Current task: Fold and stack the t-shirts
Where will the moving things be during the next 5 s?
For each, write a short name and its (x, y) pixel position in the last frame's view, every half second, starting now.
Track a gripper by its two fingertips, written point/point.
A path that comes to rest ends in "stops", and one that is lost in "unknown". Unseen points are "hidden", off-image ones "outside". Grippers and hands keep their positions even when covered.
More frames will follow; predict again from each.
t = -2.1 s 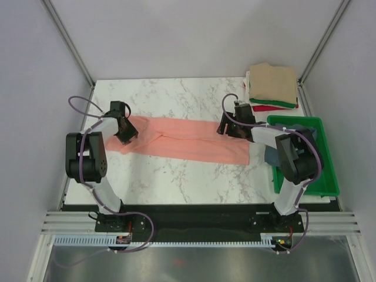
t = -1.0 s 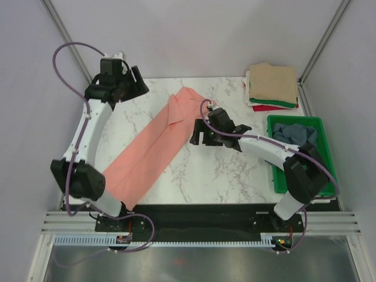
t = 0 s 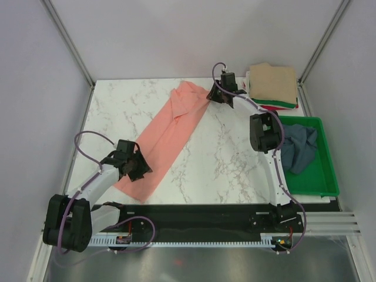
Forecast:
salmon pink t-shirt: (166, 140) (181, 139) (197, 147) (194, 147) (194, 147) (194, 147) (194, 147) (194, 147) (194, 146) (191, 135) (191, 126)
robot's left gripper: (143, 176)/(151, 171) (181, 176)/(188, 173) (209, 182)/(217, 180) (190, 180)/(199, 179) (160, 203)/(170, 201) (167, 206)/(175, 203) (167, 202)/(176, 199) (176, 200)/(184, 198) (177, 201)/(177, 201) (178, 168)/(178, 168) (173, 142)/(173, 142)
robot's right gripper: (208, 98)/(212, 99) (206, 87)/(210, 89) (207, 86)/(213, 88) (216, 84)/(229, 91) (213, 148)/(229, 149) (219, 189)/(233, 189) (217, 200)/(225, 200) (222, 201)/(223, 201) (223, 201)/(223, 201) (214, 167)/(214, 167) (210, 134)/(210, 134)

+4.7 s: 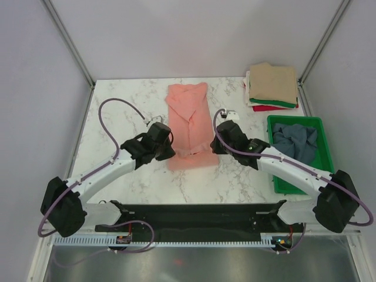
salmon pink t-shirt: (190, 127) (191, 125) (191, 124) (190, 124) (190, 124) (190, 124) (190, 125) (190, 133) (190, 139) (191, 135) (192, 132)
robot's left gripper: (173, 153)/(173, 153) (175, 137)/(175, 137) (170, 127)/(175, 125) (163, 124)/(170, 121) (163, 160)/(170, 157) (165, 164)/(171, 161) (169, 161)/(170, 160) (173, 170)/(173, 170) (167, 171)/(167, 171) (163, 145)/(163, 145) (165, 121)/(165, 121)
robot's right gripper: (212, 145)/(212, 145) (211, 132)/(211, 132) (203, 120)/(213, 121) (211, 121)/(224, 123) (212, 154)/(221, 155) (212, 157)/(215, 158) (213, 157)/(213, 157) (218, 166)/(218, 166) (221, 165)/(221, 165) (217, 140)/(217, 140) (216, 120)/(216, 120)

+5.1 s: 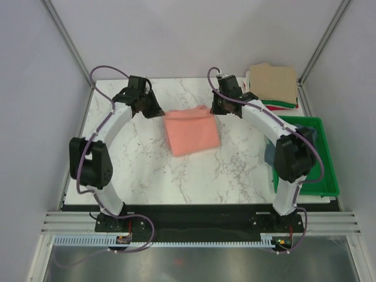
salmon pink t-shirt: (192, 131) (192, 129) (188, 130) (187, 130) (187, 131) (184, 135) (216, 112) (238, 98) (253, 88) (264, 79) (269, 77)
robot's left gripper: (163, 114)/(163, 114) (157, 111)/(163, 107) (149, 112)/(156, 109) (146, 121)/(153, 118) (146, 122)/(153, 119) (146, 122)/(152, 119) (130, 136)/(138, 134) (133, 137)/(141, 135) (135, 139)/(142, 137) (135, 140)/(143, 138) (137, 140)/(145, 139)
robot's right gripper: (213, 112)/(213, 112) (213, 116)/(229, 118) (195, 150)/(210, 149) (212, 134)/(227, 135) (201, 118)/(212, 120) (201, 126)/(201, 126) (215, 98)/(215, 98) (245, 83)/(245, 83) (266, 63)/(266, 63) (275, 58)/(275, 58) (280, 54)/(280, 54)

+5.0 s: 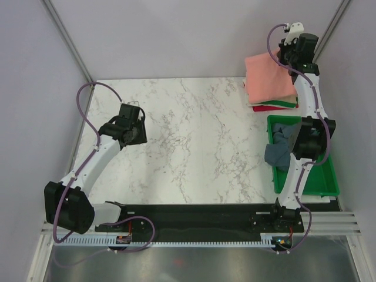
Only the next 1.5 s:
robot's right gripper: (279, 54)/(279, 54) (283, 61)/(283, 61) (283, 59)/(297, 62) (301, 40)/(319, 49)

